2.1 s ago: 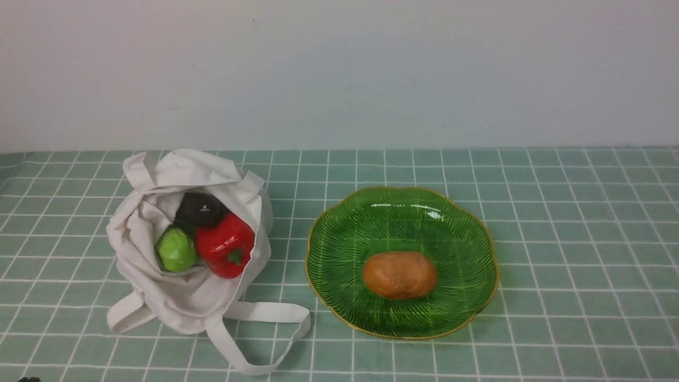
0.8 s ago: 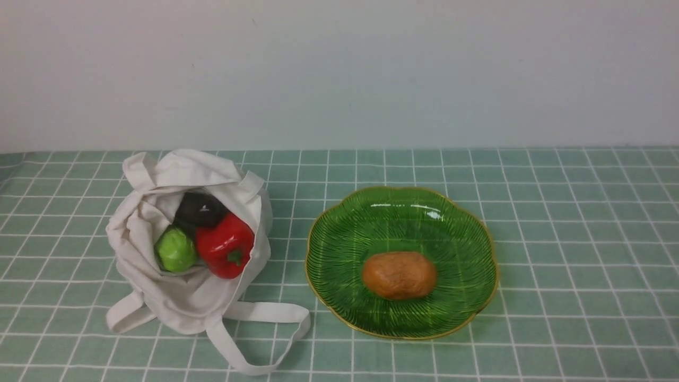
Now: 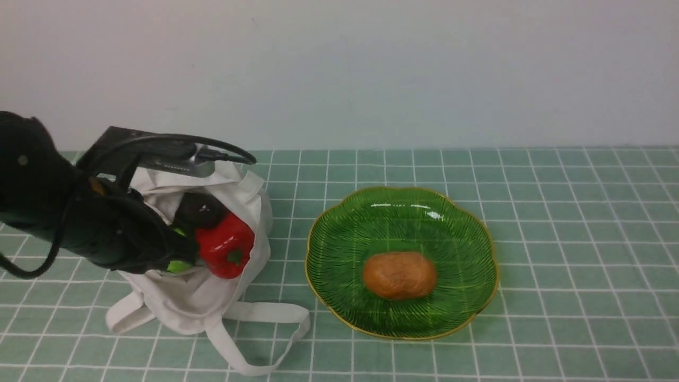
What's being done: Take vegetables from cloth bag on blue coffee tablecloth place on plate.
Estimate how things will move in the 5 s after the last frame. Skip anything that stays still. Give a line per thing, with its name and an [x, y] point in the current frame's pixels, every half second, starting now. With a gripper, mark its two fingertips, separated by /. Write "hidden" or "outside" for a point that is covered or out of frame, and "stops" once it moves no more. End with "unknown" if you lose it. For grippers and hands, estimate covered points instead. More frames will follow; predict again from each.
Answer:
green cucumber: [175, 248] [174, 251] hidden hidden hidden [199, 265] [209, 274] [207, 285] [206, 286] stops
white cloth bag: [191, 246] [191, 248] [190, 247] [188, 245] [203, 262] [208, 270] [213, 270] [211, 275] [211, 278] stops
red bell pepper: [225, 245] [223, 246] [222, 246] [221, 245] [247, 261] [258, 271] [265, 273] stops
dark eggplant: [198, 210] [197, 212] hidden hidden hidden [222, 228] [227, 233] [226, 239] [227, 241] hidden hidden
robot's left gripper: [163, 259]/[164, 259] [154, 238]/[190, 256] [165, 237]/[201, 269] [163, 238]/[184, 258] [179, 253]/[201, 274] [179, 262]/[204, 270] [191, 260]/[219, 269] [205, 269]/[244, 287] [184, 268]/[224, 293] [199, 267]/[233, 298] [191, 275]/[220, 296]

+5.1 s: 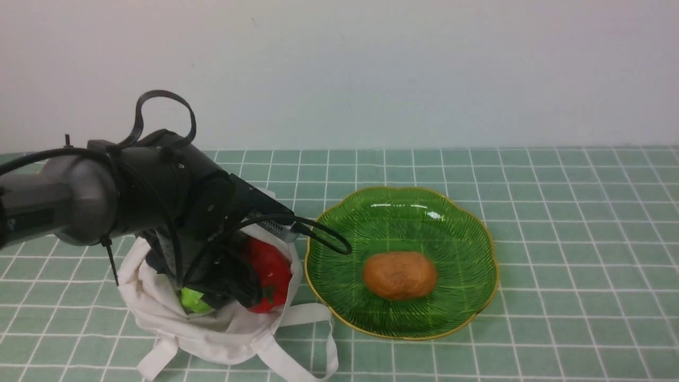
green cucumber: [201, 288] [206, 274] [302, 241] [352, 248] [351, 261] [349, 267] stops
white cloth bag: [208, 280] [202, 272] [198, 265] stops
red bell pepper: [261, 276] [250, 276] [244, 276] stops
robot's left gripper: [187, 277]/[218, 297] [174, 237]/[214, 252] [287, 249]/[326, 264] [343, 250]/[376, 261] [325, 240]/[372, 259] [220, 137]/[220, 137] [84, 208]/[84, 208] outside [36, 381]/[36, 381] outside outside

